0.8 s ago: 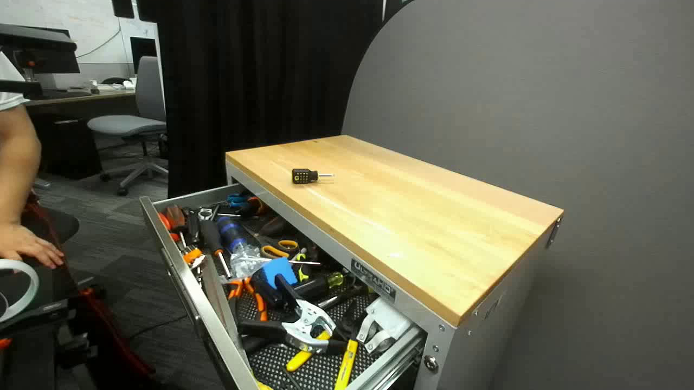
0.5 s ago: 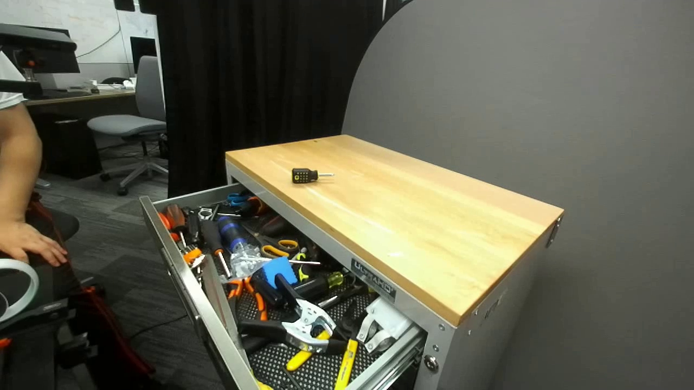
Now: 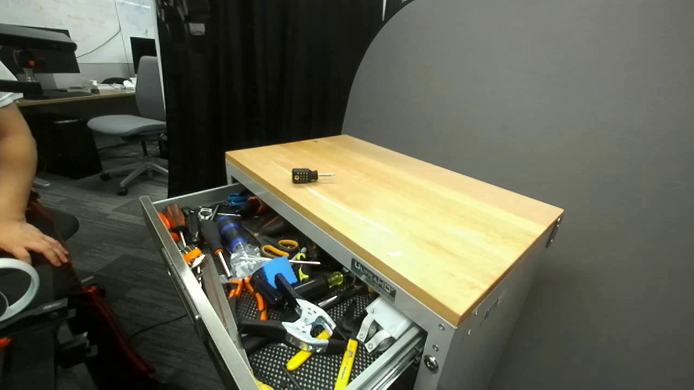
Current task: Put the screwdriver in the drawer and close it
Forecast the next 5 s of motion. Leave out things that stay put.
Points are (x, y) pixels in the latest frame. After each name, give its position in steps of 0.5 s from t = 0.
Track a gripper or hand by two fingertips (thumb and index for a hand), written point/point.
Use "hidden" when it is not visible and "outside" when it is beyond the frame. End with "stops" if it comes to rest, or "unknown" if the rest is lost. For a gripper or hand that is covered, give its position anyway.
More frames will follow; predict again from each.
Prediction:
stubby black and yellow screwdriver: (309, 175) (309, 175) (309, 175) (309, 175) (308, 178) (270, 217) (237, 249) (237, 249) (244, 247) (265, 238) hidden
wide metal tool drawer: (280, 295) (280, 295) (280, 295) (280, 295) (280, 295) (280, 295) (280, 295) (280, 295) (285, 293) (298, 289) (315, 283)
human hand: (29, 263)/(61, 265) (29, 263)/(60, 265) (29, 263)/(60, 265) (28, 264)/(59, 266) (25, 265)/(57, 267) (24, 265)/(56, 268) (22, 265)/(55, 267) (22, 265)/(54, 266) (17, 268)/(49, 266) stops
gripper: (201, 53)/(183, 51) (273, 118)/(259, 119) (304, 161)/(292, 157) (310, 174)/(303, 169) (310, 184)/(308, 181) (264, 198)/(262, 195) (193, 209)/(199, 200) (129, 259)/(144, 241) (155, 278)/(159, 272) (204, 263)/(204, 263) (249, 242)/(249, 241)

